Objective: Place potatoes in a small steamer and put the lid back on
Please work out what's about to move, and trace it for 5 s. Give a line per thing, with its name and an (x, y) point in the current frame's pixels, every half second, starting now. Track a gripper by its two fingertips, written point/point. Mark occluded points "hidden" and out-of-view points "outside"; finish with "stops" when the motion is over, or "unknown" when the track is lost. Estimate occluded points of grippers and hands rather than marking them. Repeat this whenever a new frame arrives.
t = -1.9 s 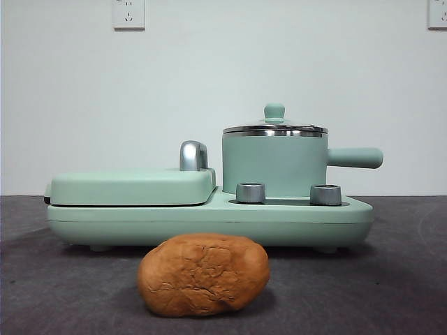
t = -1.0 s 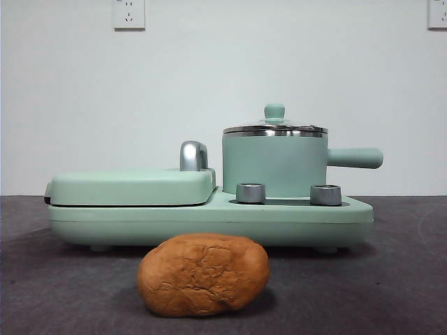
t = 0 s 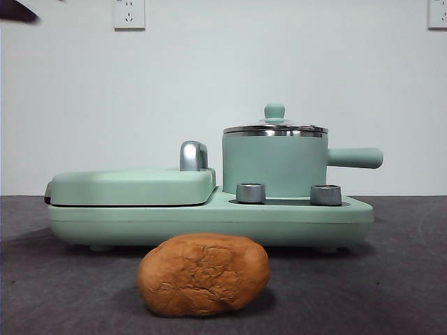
glass lid with green knob: (275, 124) (275, 124) (275, 124) (275, 124) (275, 124) (275, 124) (275, 124) (275, 124) (275, 121) (267, 98) (246, 46)
left gripper: (38, 20)/(64, 1) (135, 48)/(160, 30) (212, 57)/(238, 41) (255, 82)/(281, 70) (265, 106)/(291, 98) (267, 115)/(292, 109) (275, 117)/(290, 113) (281, 116)/(289, 114) (281, 112)/(288, 110) (273, 86)/(281, 83) (251, 27)/(260, 24)

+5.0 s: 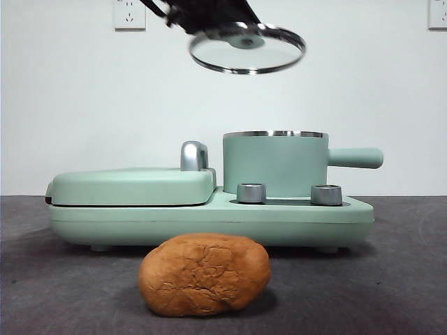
brown potato: (203, 275) (203, 275) (203, 275) (203, 275) (203, 275) (203, 275) (206, 264) (237, 180) (296, 66) (294, 91) (275, 114)
glass lid with green knob: (247, 47) (206, 27) (155, 47) (118, 50) (115, 43) stops
left gripper: (253, 28)/(261, 25) (209, 10)/(220, 8) (160, 25)/(172, 23) (128, 28)/(140, 26) (125, 22)/(137, 20) stops
right gripper: outside (430, 17)/(446, 30) (360, 66)/(379, 80) (276, 138)/(301, 145) (207, 192)/(241, 191) (186, 245)/(224, 235) (212, 273)/(250, 257) (239, 182)/(285, 171) (290, 61)/(336, 64) (289, 90)/(325, 87) (270, 123)/(298, 119)

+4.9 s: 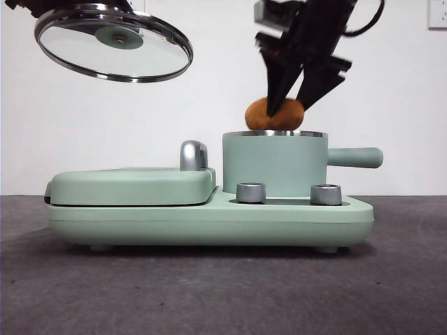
glass lid with green knob: (114, 43) (114, 43) (114, 43) (111, 47) (113, 46) (132, 34) (191, 55) (227, 72) (255, 89) (268, 106) (271, 117)
left gripper: (124, 22)/(135, 20) (124, 22)/(135, 20) (124, 23)/(135, 20) (122, 27)/(133, 24) (123, 26)/(135, 23) (141, 13)/(153, 11) (198, 36)/(207, 32) (233, 56)/(241, 53) (261, 77)/(269, 74) (275, 97)/(283, 94) (278, 109)/(286, 106)
right gripper: (270, 115)/(300, 111) (269, 150)/(292, 147) (263, 116)/(295, 118) (313, 17)/(348, 28) (376, 26)/(416, 36) outside outside outside outside outside outside

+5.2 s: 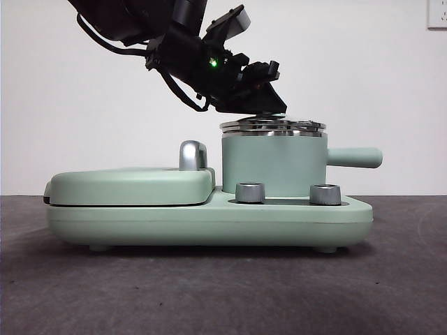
left gripper: (279, 112)/(287, 109) (280, 113)/(288, 109) (280, 113)/(288, 110) (281, 115)/(288, 111) (281, 116)/(288, 112) (282, 117)/(289, 113) (281, 117)/(289, 113) (279, 116)/(287, 113) (279, 116)/(286, 112) (274, 115)/(286, 111) (261, 107)/(282, 102)

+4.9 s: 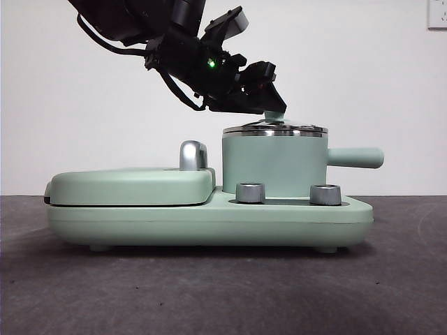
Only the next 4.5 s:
left gripper: (266, 113)/(286, 109) (225, 66)/(249, 55) (146, 44)/(171, 29) (53, 52)/(82, 32) (7, 54)/(32, 32) (0, 62)/(5, 41) (0, 60)/(3, 38) outside outside outside

